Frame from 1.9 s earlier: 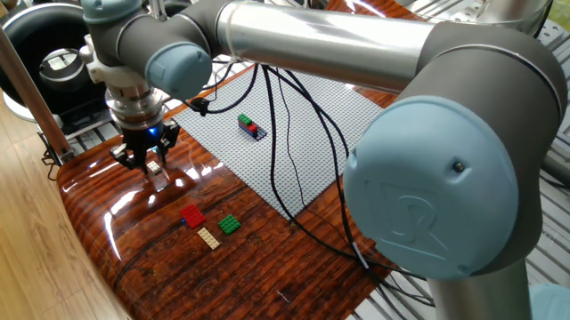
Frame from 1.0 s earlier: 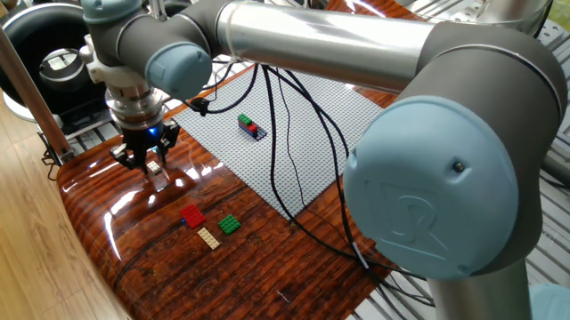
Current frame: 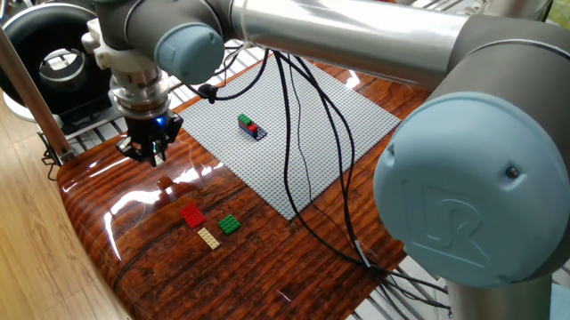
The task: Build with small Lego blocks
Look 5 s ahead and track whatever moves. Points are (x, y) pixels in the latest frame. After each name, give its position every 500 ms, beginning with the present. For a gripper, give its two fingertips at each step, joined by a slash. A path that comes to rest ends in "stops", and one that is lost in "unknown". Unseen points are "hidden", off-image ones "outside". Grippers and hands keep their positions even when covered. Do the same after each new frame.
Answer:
white Lego brick: (158, 159) (159, 158) (159, 158) (228, 122) (233, 119) (239, 116) (239, 116) (243, 115) stops
gripper: (168, 156)/(169, 156) (195, 148)/(195, 148) (210, 134)/(211, 134) (226, 121)/(226, 121) (231, 118)/(231, 117) (236, 116)/(236, 116) (239, 114)/(239, 114) stops

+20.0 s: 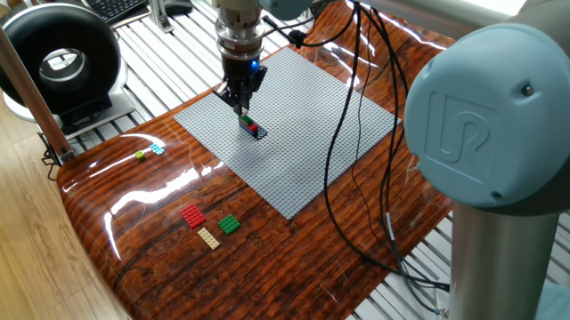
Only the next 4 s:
gripper: (243, 111)/(243, 111) (243, 113)/(243, 113) (243, 114)/(243, 113) (240, 116)/(252, 108) (239, 111)/(250, 103) (245, 104)/(245, 104) (248, 101)/(249, 101) (253, 101)/(254, 101) (256, 100)/(256, 100)

